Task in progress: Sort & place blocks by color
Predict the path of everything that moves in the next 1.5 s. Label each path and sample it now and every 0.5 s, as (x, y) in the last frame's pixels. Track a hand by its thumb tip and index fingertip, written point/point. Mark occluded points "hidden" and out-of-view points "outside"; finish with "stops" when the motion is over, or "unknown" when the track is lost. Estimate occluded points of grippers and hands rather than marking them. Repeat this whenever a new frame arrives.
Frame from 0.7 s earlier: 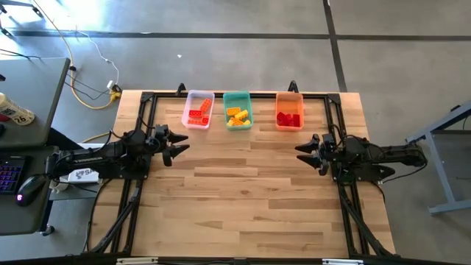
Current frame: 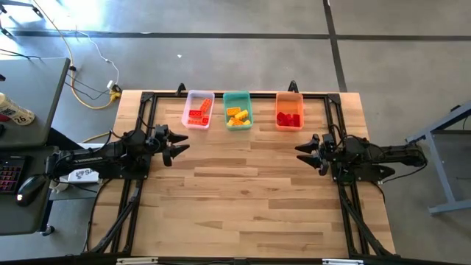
human hand: outside (3, 231)/(18, 226) (8, 214)/(23, 207) (14, 197)/(29, 189)

